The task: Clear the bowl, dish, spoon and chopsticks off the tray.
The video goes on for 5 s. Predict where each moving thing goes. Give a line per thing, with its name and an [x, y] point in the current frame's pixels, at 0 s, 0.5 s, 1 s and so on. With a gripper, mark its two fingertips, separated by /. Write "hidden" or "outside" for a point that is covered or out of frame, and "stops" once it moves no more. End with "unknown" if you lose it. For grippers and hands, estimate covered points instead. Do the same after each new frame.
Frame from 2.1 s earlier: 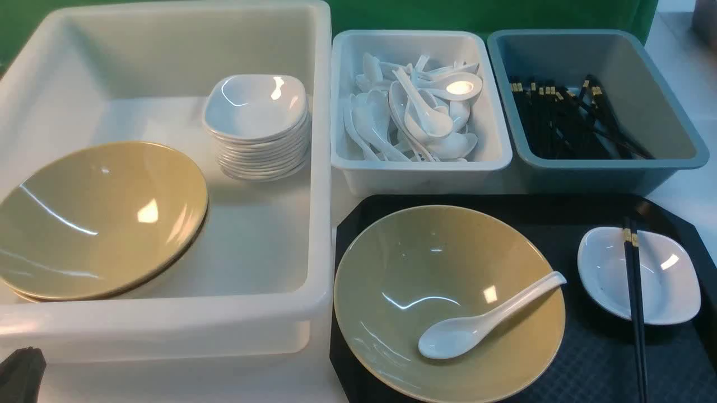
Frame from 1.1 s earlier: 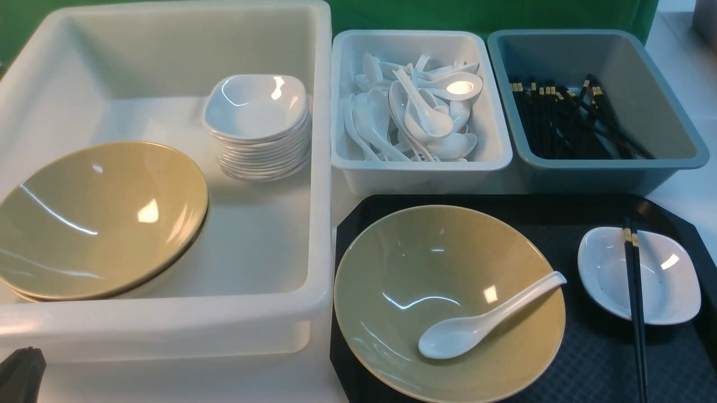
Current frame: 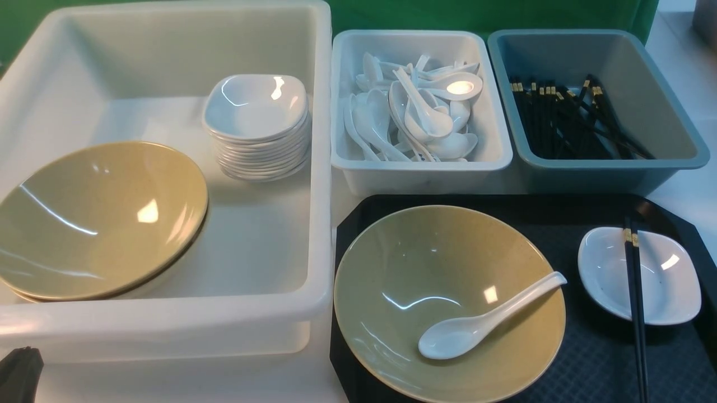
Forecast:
black chopsticks: [636, 313] [636, 313] [636, 313] [636, 313] [636, 313] [636, 313] [644, 305] [646, 205] [614, 87] [580, 78] hidden
robot's left gripper: [32, 362]/[32, 362] [79, 338]/[79, 338] [60, 310]/[60, 309] [27, 228]/[27, 228] [231, 267]/[232, 267] [366, 265]/[366, 265] [369, 270]/[369, 270] [323, 266]/[323, 267] [346, 265]/[346, 265] [343, 270]/[343, 270] [260, 288]/[260, 288]
robot's right gripper: outside outside outside outside [710, 268]/outside [618, 279]/[662, 279] [617, 288]/[636, 289] [638, 196]/[652, 194] [582, 13]/[595, 13] [563, 77]/[593, 78] [505, 104]/[535, 83]

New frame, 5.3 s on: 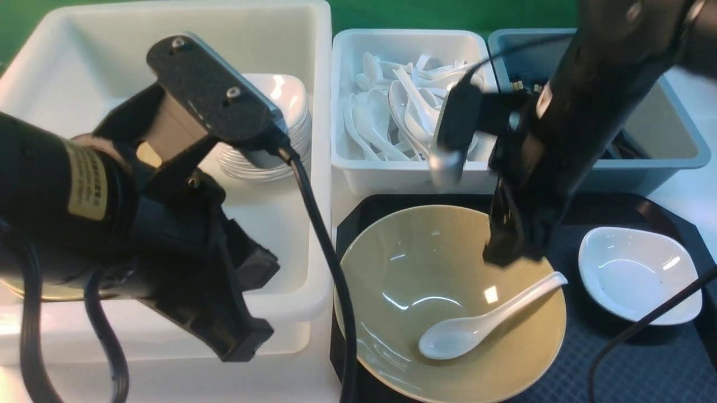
white soup spoon: [486, 319] [483, 280] [480, 238] [470, 187] [447, 119] [467, 115] stops
large tan bowl: [449, 303] [449, 303] [449, 303] [449, 303] [449, 303] [449, 303] [449, 303] [471, 310] [395, 289] [231, 244] [90, 205]
robot's left gripper: [263, 268]/[263, 268] [297, 293]/[298, 293] [296, 293]/[296, 294] [207, 287]/[207, 287] [270, 301]/[270, 302] [346, 208]/[360, 218] [370, 206]/[403, 227] [397, 242]/[420, 263] [420, 168]/[421, 169] [34, 89]/[35, 88] outside
robot's right gripper: [496, 262]/[501, 224] [487, 323]/[487, 288] [482, 327]/[482, 316] [458, 113]/[463, 105] [420, 62]/[456, 52] [508, 20]/outside [690, 189]/[707, 173] [703, 204]/outside [683, 209]/[699, 193] [574, 151]/[576, 147] [540, 125]/[542, 121]

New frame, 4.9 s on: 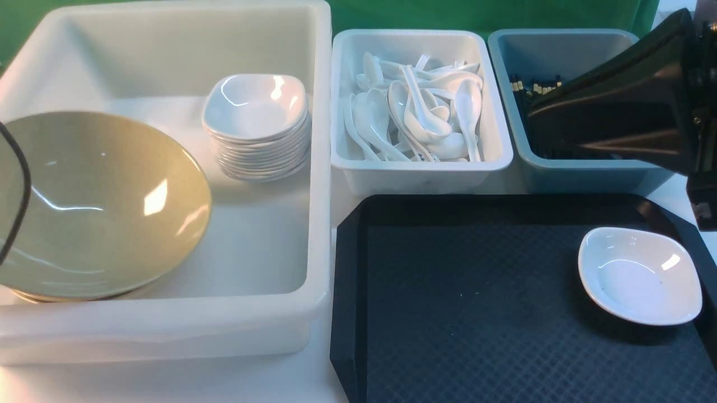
small white dish: [640, 275] [640, 275] [640, 275] [640, 275] [640, 276] [544, 218] [425, 145] [311, 83] [240, 74] [244, 96] [249, 98]
robot's left gripper: outside outside/[1, 226] [66, 116]/[127, 112] [431, 217]/[479, 246] [561, 238]/[605, 262] [606, 272]/[612, 274] [537, 25]/[538, 25] [226, 47]/[227, 47] [208, 71]/[210, 70] [191, 84]/[231, 85] outside
robot's right gripper: [539, 125]/[541, 121] [544, 149]/[546, 145] [562, 183]/[564, 178] outside outside outside outside [533, 251]/[535, 247] [513, 273]/[516, 269] [510, 269]/[513, 264] [541, 247]/[544, 241]

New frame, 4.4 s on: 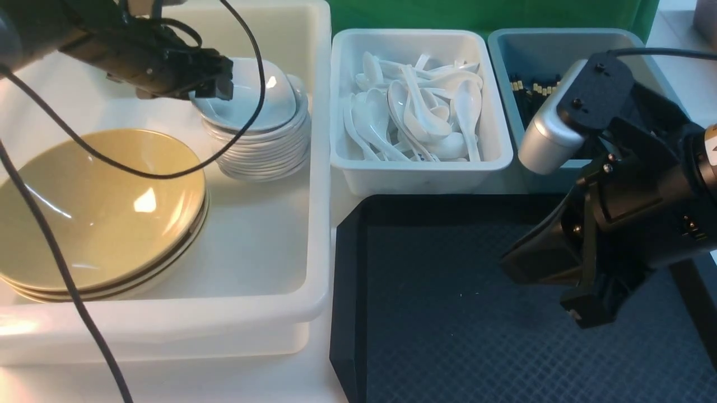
robot's left gripper: [199, 92]/[231, 91] outside [27, 95]/[27, 95] outside outside outside outside outside outside outside outside
robot's right gripper: [511, 271]/[514, 266] [525, 264]/[529, 258] [570, 189]/[576, 182] [656, 125]/[664, 118] [683, 135]/[693, 126] [683, 137]/[695, 127] outside outside stops

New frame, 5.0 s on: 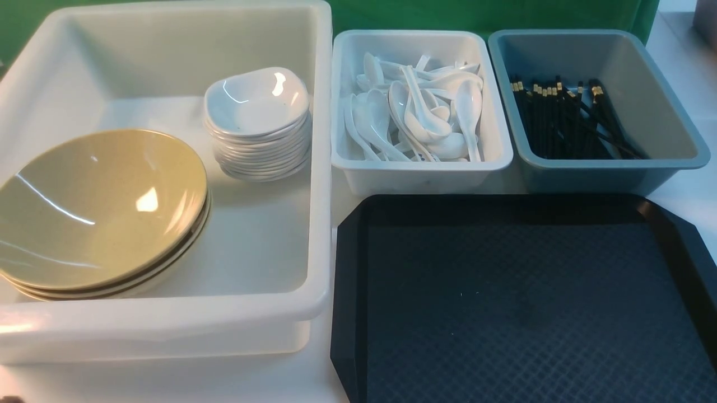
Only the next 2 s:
robot's left gripper: outside [32, 362]/[32, 362] stops

